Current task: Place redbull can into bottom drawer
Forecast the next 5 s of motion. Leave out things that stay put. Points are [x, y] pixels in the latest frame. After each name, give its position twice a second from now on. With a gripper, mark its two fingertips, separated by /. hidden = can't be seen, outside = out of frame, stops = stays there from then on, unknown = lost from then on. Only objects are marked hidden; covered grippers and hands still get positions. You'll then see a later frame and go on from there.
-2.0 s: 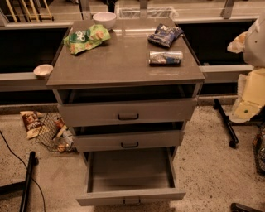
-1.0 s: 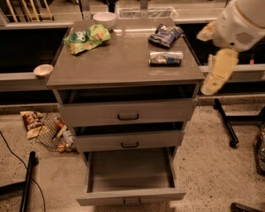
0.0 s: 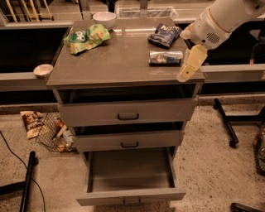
silver and blue Red Bull can: [166, 58] [166, 58] [166, 58] [166, 58] [166, 58] [165, 58] [161, 57] [161, 54] [160, 55] [158, 62] [153, 69]
robot gripper with yellow fingers: [180, 80]/[181, 68] [174, 75]/[175, 63] [167, 70]/[169, 58] [164, 69]/[166, 57] [160, 69]/[163, 55] [158, 67]/[161, 54] [159, 63]/[161, 53] [160, 61]/[162, 50] [159, 62]/[161, 50] [155, 69]/[158, 57] [151, 76]/[154, 64]

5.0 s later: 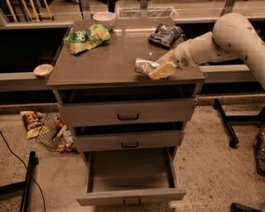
silver and blue Red Bull can: [153, 69] [157, 87] [161, 107] [156, 129] [152, 142] [145, 160] [138, 178] [133, 187] [131, 189] [129, 189] [124, 187]
robot gripper with yellow fingers: [151, 76]/[154, 64] [155, 95]/[157, 82] [159, 116]/[161, 101] [154, 137]/[158, 124] [149, 149]/[154, 136] [143, 167]/[147, 154] [136, 185]/[140, 173] [131, 194]/[134, 182] [130, 196]/[133, 184] [128, 195]/[131, 184] [122, 193]/[126, 182]

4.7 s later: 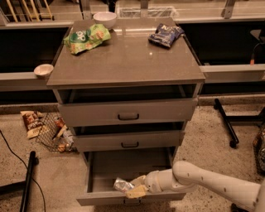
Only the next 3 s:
silver and blue Red Bull can: [128, 188] [122, 186] [117, 181] [112, 178] [109, 177] [107, 176] [106, 176]
robot gripper with yellow fingers: [127, 195]/[130, 183] [120, 192]/[124, 182] [114, 187]/[118, 178] [110, 183]/[114, 174] [107, 182]/[111, 173] [105, 181]/[109, 173] [104, 180]/[110, 171]

